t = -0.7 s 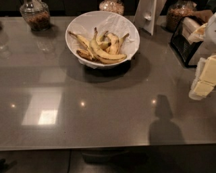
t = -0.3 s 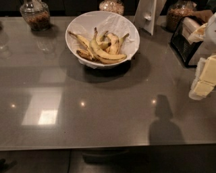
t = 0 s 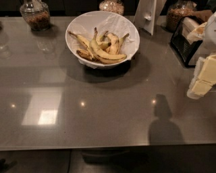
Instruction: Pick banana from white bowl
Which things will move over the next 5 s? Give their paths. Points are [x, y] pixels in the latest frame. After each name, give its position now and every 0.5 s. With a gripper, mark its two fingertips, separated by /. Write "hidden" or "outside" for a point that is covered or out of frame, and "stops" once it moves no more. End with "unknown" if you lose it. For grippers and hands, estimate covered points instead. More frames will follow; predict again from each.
white robot gripper with cream fingers: [191, 96]/[187, 39] [173, 91]/[173, 38] [160, 87]/[162, 38] [150, 83]/[155, 38] [135, 81]/[141, 38] [117, 77]/[126, 40] [105, 69]/[113, 43] [98, 62]/[104, 45] [96, 60]/[102, 45] [94, 59]/[99, 46] [93, 58]/[98, 47]

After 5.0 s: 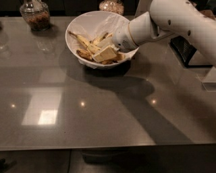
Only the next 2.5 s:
curved yellow banana with green neck: [104, 53] [103, 54] [103, 53] [104, 52] [108, 51] [113, 49]
white robot gripper with cream fingers: [93, 58]/[98, 47] [93, 59]/[98, 47] [95, 58]/[99, 48] [99, 58]/[102, 48] [107, 59]/[108, 47] [115, 60]/[114, 47]

